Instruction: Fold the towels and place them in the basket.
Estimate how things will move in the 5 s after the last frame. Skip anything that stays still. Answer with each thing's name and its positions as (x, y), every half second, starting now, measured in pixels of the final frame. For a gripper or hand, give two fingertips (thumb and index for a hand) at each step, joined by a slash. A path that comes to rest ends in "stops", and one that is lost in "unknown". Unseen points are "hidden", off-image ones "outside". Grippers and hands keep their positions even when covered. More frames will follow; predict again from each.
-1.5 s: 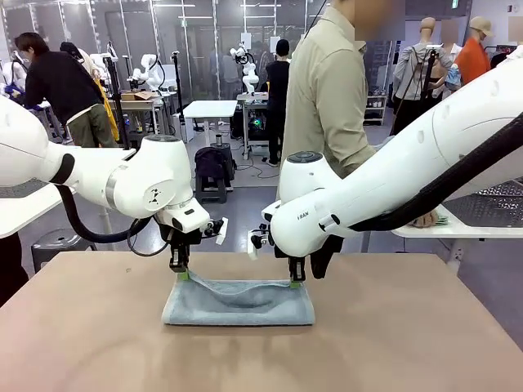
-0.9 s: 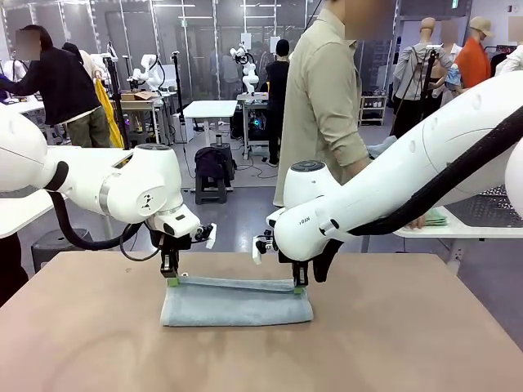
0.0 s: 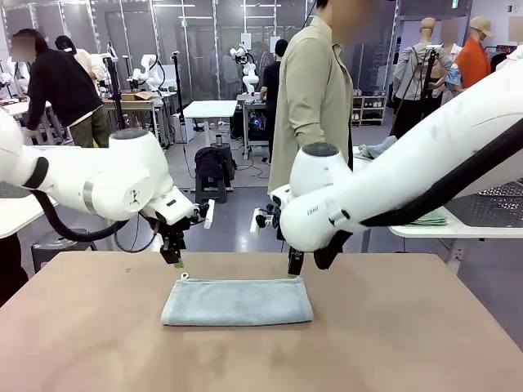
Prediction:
green towel: hidden hidden hidden hidden hidden hidden (376, 134) (381, 109) (366, 141) (365, 153) (370, 154)
hand on the left: outside outside (358, 230)/(346, 241) outside outside outside (355, 180)/(353, 189) (373, 148)/(372, 156) (383, 117)/(385, 122) (387, 114)/(390, 119) (397, 115)/(401, 119)
hand on the right: outside outside outside outside outside outside (372, 127)/(378, 123) (380, 88)/(385, 85) (373, 105)/(378, 105) (372, 108)/(376, 111) (374, 107)/(378, 111)
robot's left gripper: (180, 266)/(183, 250) (161, 256)/(169, 238) (135, 255)/(143, 238) (118, 264)/(130, 247) stops
robot's right gripper: (294, 252)/(292, 274) (314, 238)/(298, 253) (331, 242)/(310, 252) (331, 252)/(308, 260) (331, 276)/(301, 276) (322, 296)/(293, 293) (315, 297)/(290, 294) (315, 298)/(292, 295) (308, 300)/(296, 298) (304, 299)/(304, 299) (305, 299)/(304, 299)

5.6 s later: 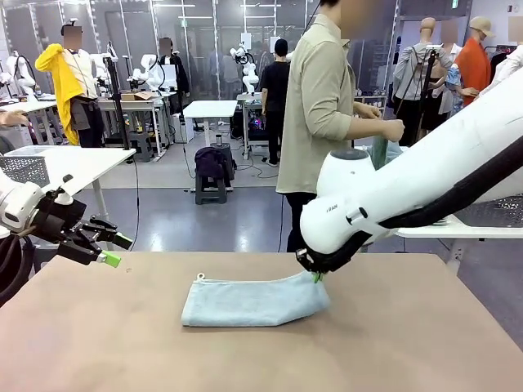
light blue towel: (255, 301) (244, 299) (234, 300) (227, 302) stops
green towel: (379, 149) (411, 110) hidden hidden hidden hidden hidden (399, 188) stops
hand on the left: (399, 123)/(402, 127) (418, 109)/(423, 114) outside outside outside outside outside (413, 184)/(417, 188) (410, 186)/(413, 190) (406, 188)/(406, 193) (398, 190)/(395, 195)
hand on the right: (377, 112)/(381, 117) (404, 98)/(409, 96) outside outside outside outside outside outside outside outside outside
robot's right gripper: (317, 277)/(316, 277) (277, 259)/(276, 259) (233, 264)/(232, 264) (209, 279)/(208, 279) (201, 283)/(199, 283) (210, 281)/(191, 280) (225, 267)/(203, 266) (290, 251)/(266, 251) stops

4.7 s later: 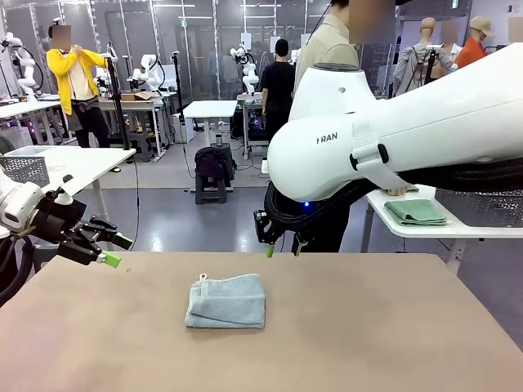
green towel: (399, 188) (399, 188) (387, 171) (376, 155) hidden hidden hidden hidden hidden hidden hidden
hand on the left: (404, 189)/(402, 194) (395, 191)/(391, 196) outside outside outside outside outside outside outside outside outside
hand on the right: outside outside outside (372, 149)/(382, 148) (378, 155)/(386, 154) (373, 162)/(381, 163) (373, 163)/(381, 163) outside outside outside outside
robot's right gripper: (294, 252)/(269, 252) (292, 257)/(268, 257) (280, 297)/(257, 294) (268, 314)/(247, 307) (271, 306)/(251, 298) (269, 305)/(249, 297) (267, 308)/(247, 300) (257, 306)/(251, 304) (254, 305)/(253, 305) stops

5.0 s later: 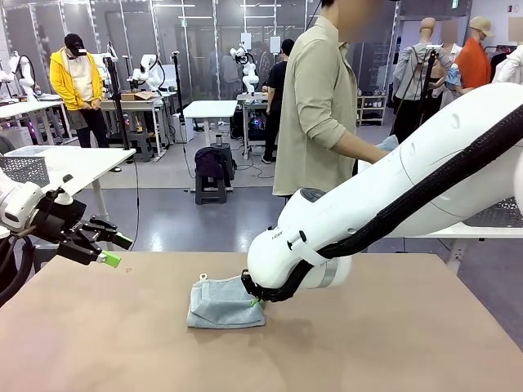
light blue towel: (226, 303) (279, 288) (346, 280) (384, 271) (395, 272) (401, 272) stops
white towel: hidden hidden hidden hidden (372, 155) (372, 155) (372, 155) (372, 155) (372, 155) (371, 131) (370, 91)
hand on the left: outside outside outside (431, 199)/(428, 209) (372, 219)/(364, 229) (352, 224)/(340, 232) (354, 221)/(345, 230) (348, 219)/(341, 228) (339, 216)/(329, 223) (329, 207)/(320, 213) (318, 193)/(311, 201)
hand on the right: outside outside outside outside outside outside outside outside (360, 150)/(365, 147) (361, 119)/(366, 115) (362, 67)/(366, 62)
robot's right gripper: (257, 303)/(255, 303) (307, 284)/(306, 284) (375, 280)/(373, 280) (413, 270)/(412, 269) (431, 272)/(425, 271) (436, 263)/(422, 261) (461, 224)/(433, 220) (480, 200)/(446, 194) (494, 196)/(458, 192) stops

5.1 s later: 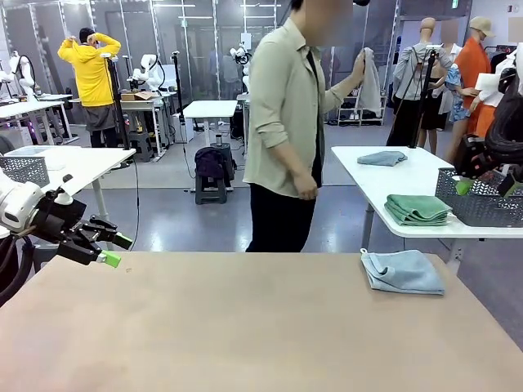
white towel: (370, 83) (306, 167) (229, 194) (236, 235) (243, 276) (248, 310) (248, 315) (248, 320) stops
hand on the left: (315, 190)/(310, 198) (286, 150)/(286, 160) (237, 166)/(233, 175) (221, 193)/(214, 202) (204, 221)/(195, 229) (192, 243)/(182, 250) (197, 240)/(190, 248) (202, 236)/(198, 245) (214, 238)/(211, 247) (230, 242)/(225, 251) (246, 246)/(240, 256)
hand on the right: (363, 56)/(366, 51) (304, 123)/(300, 128) (248, 147)/(245, 155) (270, 181)/(271, 189) (293, 214)/(297, 223) (313, 239)/(319, 249) (320, 230)/(327, 241) (328, 222)/(334, 232) (327, 207)/(333, 217) (321, 188)/(326, 197) (315, 169)/(319, 177)
robot's left gripper: (118, 264)/(130, 246) (118, 264)/(130, 246) (118, 264)/(130, 246) (118, 264)/(130, 246) (118, 264)/(130, 246) (118, 264)/(130, 246) (118, 264)/(130, 246) (119, 264)/(131, 247) (161, 282)/(170, 262) (166, 312)/(173, 287) (166, 328)/(174, 301)
robot's right gripper: (495, 195)/(459, 191) (495, 195)/(459, 191) (495, 195)/(459, 191) (495, 195)/(459, 191) (495, 195)/(459, 191) (495, 195)/(459, 191) (495, 195)/(459, 191) (494, 195)/(458, 191) (419, 192)/(395, 202) (360, 264)/(356, 288) (343, 326)/(347, 355)

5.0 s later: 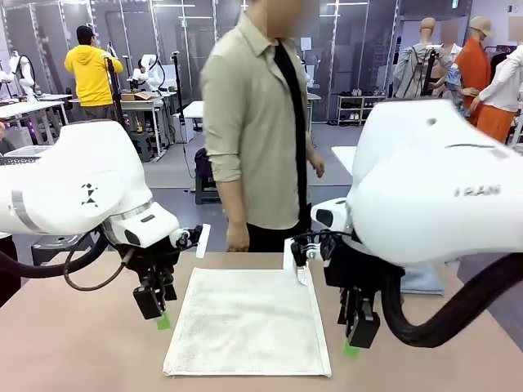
gray-blue towel: hidden hidden hidden hidden (380, 161) (369, 161) (366, 157) (367, 155) (365, 159) (392, 148) (413, 140)
hand on the left: (246, 246)/(240, 256) (276, 234)/(269, 242) (306, 221)/(297, 228) (340, 196)/(333, 202) (379, 150)/(379, 157) (389, 133)/(391, 139) (389, 137)/(389, 144) (392, 141)/(391, 149) (392, 149)/(390, 156) (419, 125)/(420, 132) (440, 107)/(444, 114)
hand on the right: (315, 169)/(319, 177) (337, 162)/(342, 167) (359, 155)/(366, 156) (373, 144)/(381, 144) (377, 128)/(383, 128) (377, 117)/(384, 117) (377, 115)/(383, 114) (373, 123)/(379, 123) (368, 130)/(373, 131) (386, 114)/(393, 113) (401, 101)/(408, 99)
robot's left gripper: (166, 328)/(174, 301) (165, 326)/(173, 300) (164, 338)/(173, 310) (155, 371)/(165, 337) (158, 384)/(168, 349) (164, 383)/(173, 349) (163, 388)/(173, 354) (165, 389)/(174, 355) (169, 383)/(175, 359) (171, 368)/(172, 366) (171, 367)/(172, 364)
robot's right gripper: (343, 326)/(347, 355) (338, 323)/(342, 352) (338, 331)/(342, 361) (330, 358)/(334, 389) (322, 367)/outside (323, 358)/outside (321, 354)/(326, 390) (321, 361)/outside (324, 371)/outside (322, 374)/(322, 376) (321, 372)/(321, 374)

